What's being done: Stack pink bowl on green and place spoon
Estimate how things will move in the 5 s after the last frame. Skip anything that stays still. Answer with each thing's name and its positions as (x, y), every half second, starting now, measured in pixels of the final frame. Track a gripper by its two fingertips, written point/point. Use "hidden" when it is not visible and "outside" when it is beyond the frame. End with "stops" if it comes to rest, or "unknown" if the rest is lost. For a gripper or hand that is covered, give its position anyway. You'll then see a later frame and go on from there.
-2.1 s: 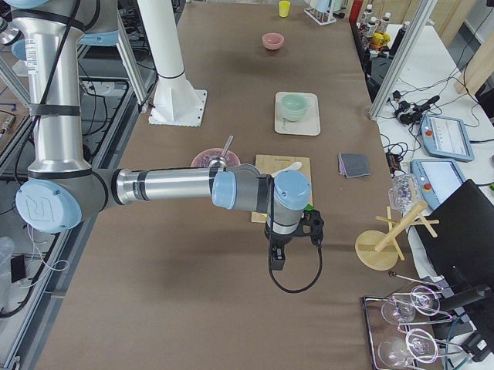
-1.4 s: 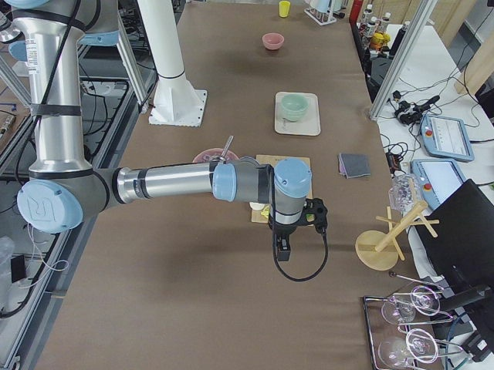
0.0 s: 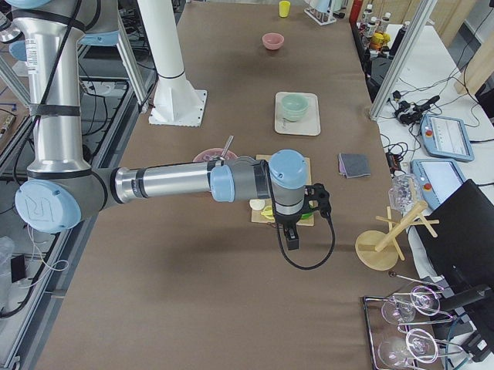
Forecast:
small pink bowl: (272, 41) (272, 41) (272, 41) (272, 41) (273, 41) (276, 40) (279, 39) (282, 53) (285, 70) (288, 88) (292, 95)
robot's left gripper: outside (289, 3)/(287, 10) (280, 17)/(278, 24) (272, 30)/(270, 36) (270, 36)/(267, 40) (268, 40)/(268, 40) (275, 40)/(275, 40) (289, 46)/(289, 46) (282, 71)/(282, 72) (281, 90)/(281, 90) (285, 92)/(285, 93)
robot's right gripper: (284, 217)/(291, 244) (286, 207)/(290, 233) (284, 204)/(286, 228) (282, 204)/(283, 228) (282, 203)/(283, 228) (282, 203)/(284, 227) (283, 202)/(284, 226) (285, 199)/(287, 223) (288, 195)/(290, 218) (290, 192)/(292, 215) (290, 192)/(292, 215)

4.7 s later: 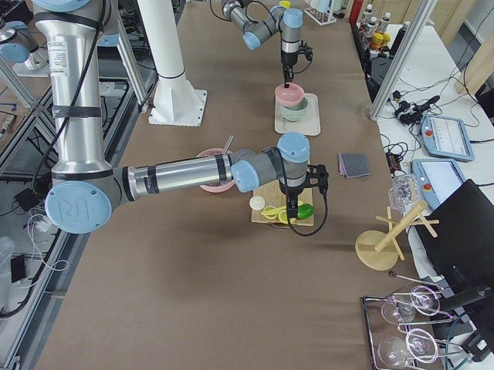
robot's left gripper: (282, 91)/(283, 92) (286, 93)/(286, 93) (288, 95)/(288, 95) (288, 96)/(288, 97) (289, 94)/(291, 100) (295, 72)/(298, 77) (297, 38)/(296, 42) (291, 18)/(287, 23) stops
robot's right gripper: (290, 191)/(292, 215) (290, 192)/(292, 215) (290, 192)/(292, 215) (290, 192)/(292, 215) (290, 191)/(292, 214) (295, 182)/(297, 204) (295, 166)/(302, 184) (284, 159)/(293, 174) (278, 159)/(287, 172) (278, 167)/(284, 176) (277, 170)/(282, 178)

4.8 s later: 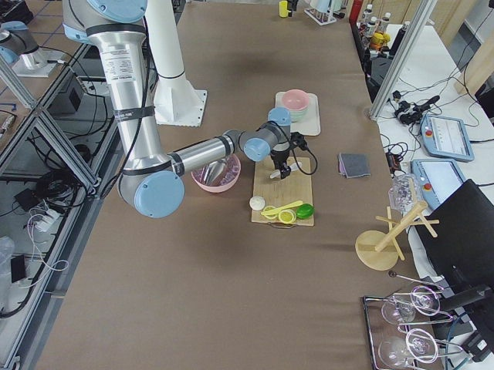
white spoon: (287, 169) (287, 169) (287, 169) (288, 164) (294, 138) (297, 116) (297, 100) (297, 94) (296, 97) (294, 100) (291, 101)
robot's right gripper: (277, 169)/(283, 178) (277, 170)/(282, 178) (276, 171)/(280, 178) (277, 171)/(279, 174) (287, 150)/(289, 153) (291, 111)/(292, 113) (285, 91)/(285, 94) (286, 95)/(286, 97) (285, 99)/(285, 101) (284, 98)/(284, 103) (289, 96)/(289, 107)

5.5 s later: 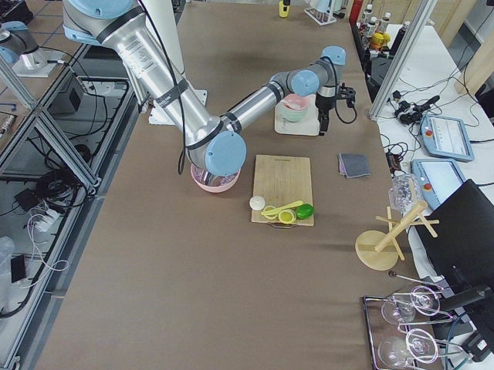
robot's left gripper: (282, 10)/(279, 15) outside outside stops
robot's right gripper: (318, 121)/(320, 135) (326, 164)/(331, 183) (311, 212)/(316, 236) (287, 243)/(290, 271) (286, 240)/(286, 269) (286, 235)/(286, 263) stops

